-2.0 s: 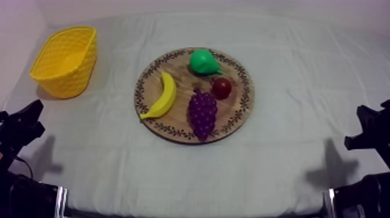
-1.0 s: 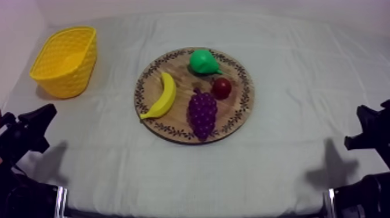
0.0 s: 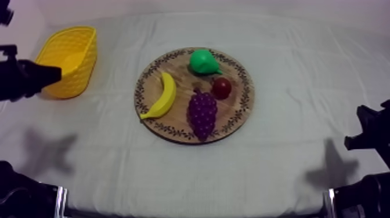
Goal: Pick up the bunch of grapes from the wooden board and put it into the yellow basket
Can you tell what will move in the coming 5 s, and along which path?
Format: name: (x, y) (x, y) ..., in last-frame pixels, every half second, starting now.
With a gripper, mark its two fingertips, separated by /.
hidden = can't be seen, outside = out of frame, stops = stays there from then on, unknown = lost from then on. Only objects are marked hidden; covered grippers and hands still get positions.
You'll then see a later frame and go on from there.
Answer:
purple bunch of grapes: (202, 115) (202, 115) (202, 115) (202, 115) (202, 115) (202, 115) (202, 115) (202, 115) (203, 115) (203, 89) (202, 56)
robot's left gripper: (58, 79)/(58, 79) (96, 54)/(96, 54) (172, 59)/(172, 59) (202, 64)/(204, 64) (191, 68)/(223, 72) (179, 78)/(226, 86) (179, 94)/(222, 103) (180, 101)/(220, 112) (185, 107)/(214, 115) (188, 89)/(220, 97) (183, 46)/(218, 50)

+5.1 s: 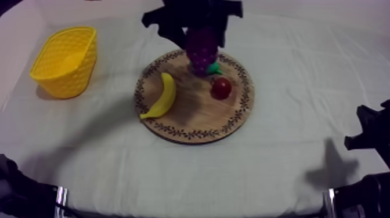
purple bunch of grapes: (202, 49) (140, 34) (79, 19) (43, 30) (51, 38) (59, 50) (65, 63) (67, 69) (61, 71) stops
robot's left gripper: (177, 42)/(212, 46) (126, 28)/(158, 27) (64, 24)/(90, 19) (32, 34)/(56, 26) (41, 41)/(64, 35) (51, 53)/(73, 48) (47, 55)/(75, 48) (44, 52)/(72, 44) (36, 52)/(51, 47) (30, 71)/(34, 70) (35, 91)/(35, 91)

